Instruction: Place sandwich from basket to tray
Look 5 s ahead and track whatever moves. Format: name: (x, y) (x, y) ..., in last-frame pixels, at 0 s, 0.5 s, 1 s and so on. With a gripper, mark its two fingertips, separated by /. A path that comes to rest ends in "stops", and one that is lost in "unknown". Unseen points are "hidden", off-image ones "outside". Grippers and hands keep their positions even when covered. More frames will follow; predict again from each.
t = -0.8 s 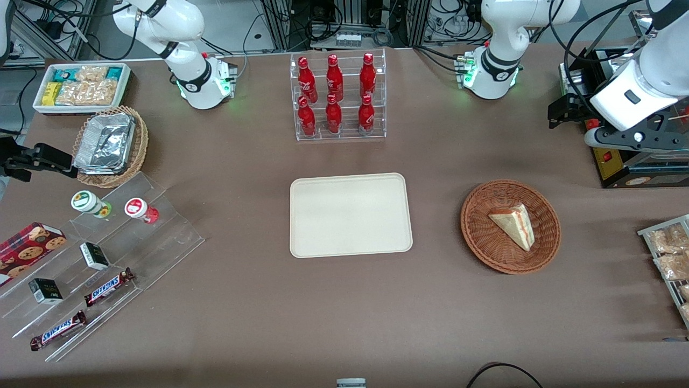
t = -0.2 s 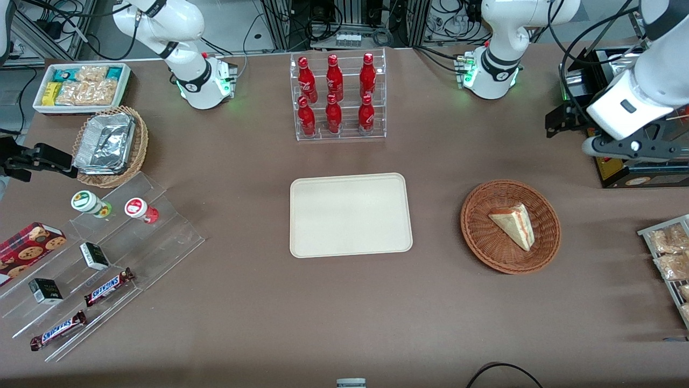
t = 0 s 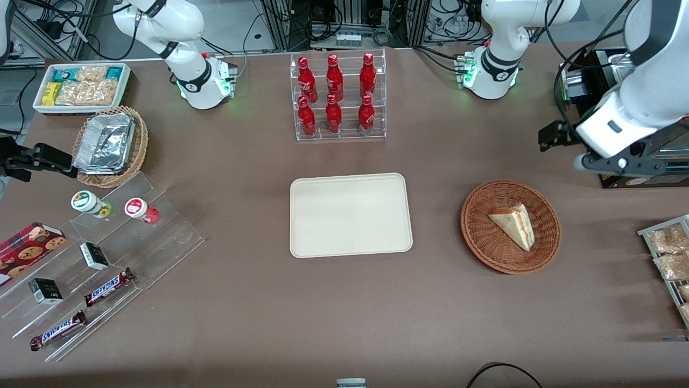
triangular sandwich: (515, 225) (515, 225) (515, 225) (515, 225) (515, 225) (515, 225) (515, 225) (489, 221) (454, 215) (419, 209) (382, 210)
gripper: (544, 148)/(586, 152) (533, 175)/(571, 176) (524, 194)/(556, 185) (519, 207)/(544, 190) (513, 215)/(536, 197) (507, 222)/(529, 205) (509, 223)/(526, 208) (514, 216)/(521, 210) (491, 201)/(495, 198) (424, 188)/(429, 187) (377, 193)/(382, 192)

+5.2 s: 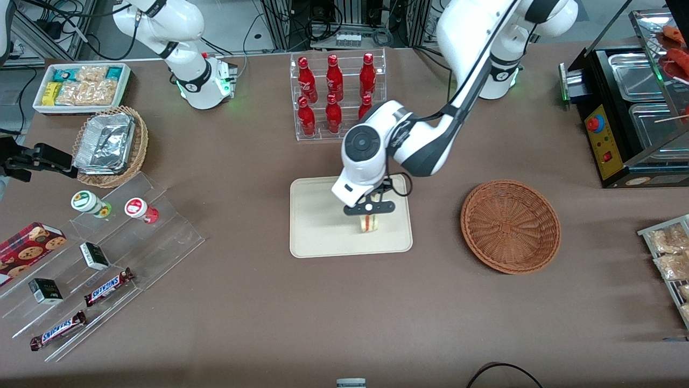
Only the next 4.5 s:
triangular sandwich: (368, 212) (357, 215) stops
gripper: (366, 196)/(371, 195) (355, 201)/(360, 201) (353, 203)/(358, 203) (350, 205)/(358, 204) (335, 206)/(362, 201) (344, 200)/(377, 194) (387, 206)/(422, 198) (434, 198)/(471, 194) (489, 171)/(527, 170) (535, 142)/(575, 139)

